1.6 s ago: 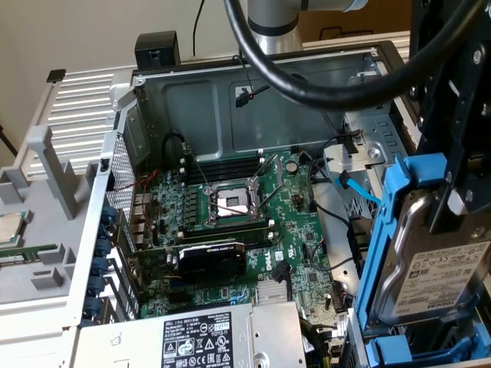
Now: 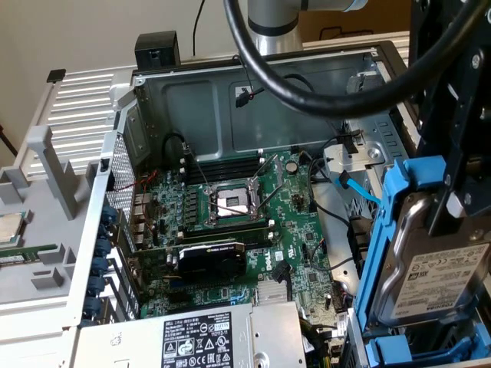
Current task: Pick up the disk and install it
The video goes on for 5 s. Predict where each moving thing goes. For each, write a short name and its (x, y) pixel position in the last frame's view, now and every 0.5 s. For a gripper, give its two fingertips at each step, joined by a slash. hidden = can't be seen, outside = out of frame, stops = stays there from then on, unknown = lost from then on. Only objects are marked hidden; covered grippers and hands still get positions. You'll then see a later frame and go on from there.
hard disk in blue caddy: (430, 249) (430, 250) (430, 251) (430, 251) (430, 251) (429, 253) (428, 255) (427, 256) (427, 258) (426, 260) (425, 262)
black robot gripper: (434, 219)/(442, 235) (434, 220)/(441, 235) (433, 221)/(441, 236) (433, 221)/(441, 236) (433, 222)/(440, 237) (432, 224)/(439, 240) (431, 227)/(438, 242) (430, 229)/(437, 244) (429, 231)/(436, 246) (428, 233)/(435, 248) (427, 235)/(434, 250)

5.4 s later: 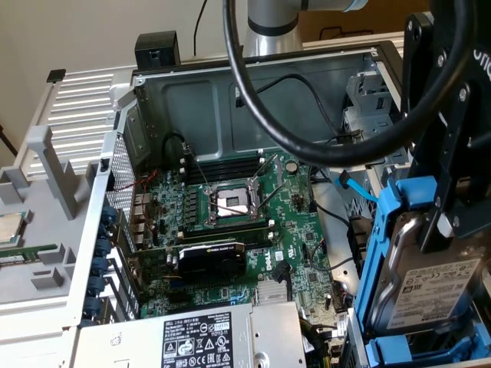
hard disk in blue caddy: (424, 264) (424, 264) (422, 282) (417, 316) (410, 330) stops
black robot gripper: (426, 238)/(433, 252) (426, 238)/(433, 252) (421, 222)/(435, 254) (413, 199)/(438, 257) (412, 198)/(438, 258) (412, 198)/(438, 258) (415, 196)/(441, 256) (422, 191)/(448, 252) (429, 187)/(456, 247) (435, 183)/(462, 243) (435, 182)/(460, 242)

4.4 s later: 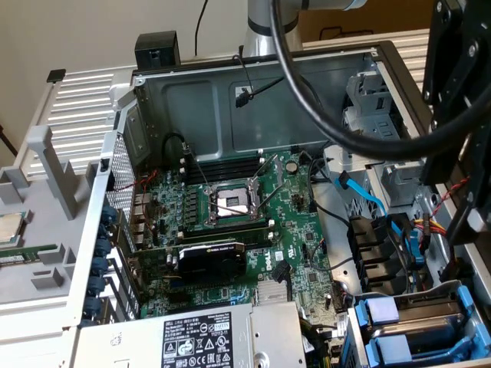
black robot gripper: (435, 183)/(462, 243) (435, 183)/(461, 242) (435, 182)/(459, 242) (436, 181)/(458, 241) (440, 169)/(462, 228) (443, 159)/(465, 217) (443, 154)/(465, 211) (445, 153)/(465, 210) (447, 154)/(465, 210) (449, 156)/(463, 212) (450, 162)/(461, 218)

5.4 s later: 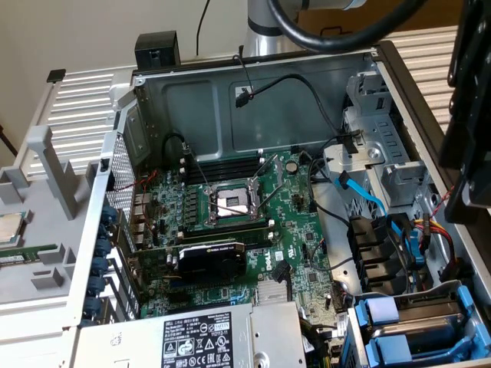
black robot gripper: (451, 168)/(460, 223) (452, 169)/(460, 224) (453, 169)/(460, 224) (453, 167)/(459, 226) (454, 164)/(457, 228) (450, 162)/(454, 226) (447, 159)/(450, 224) (444, 156)/(446, 222) (440, 153)/(443, 220) (438, 163)/(440, 230) (435, 174)/(438, 240)

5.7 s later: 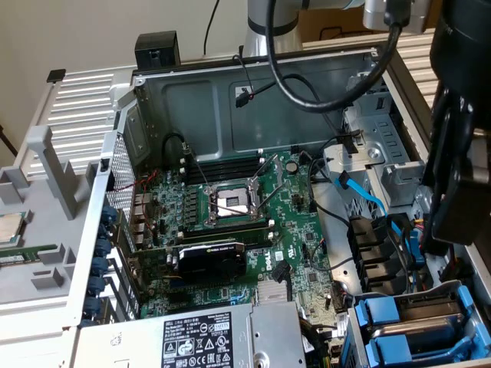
black robot gripper: (431, 188)/(435, 255) (429, 194)/(432, 261) (427, 199)/(428, 266) (425, 201)/(427, 267) (425, 203)/(426, 267) (424, 207)/(426, 265) (424, 212)/(425, 263) (423, 216)/(425, 260) (423, 221)/(424, 258) (422, 229)/(424, 257) (422, 238)/(424, 255)

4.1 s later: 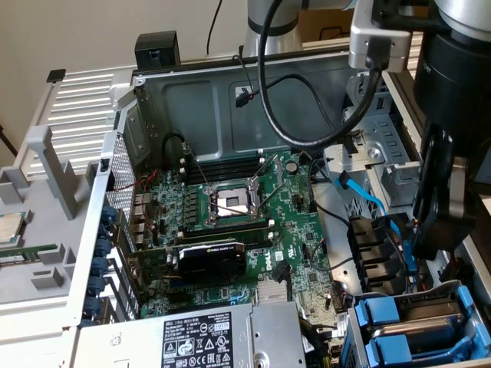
black robot gripper: (423, 222)/(424, 258) (422, 231)/(424, 256) (422, 238)/(424, 255) (422, 238)/(424, 255) (422, 238)/(424, 255) (422, 235)/(424, 252) stops

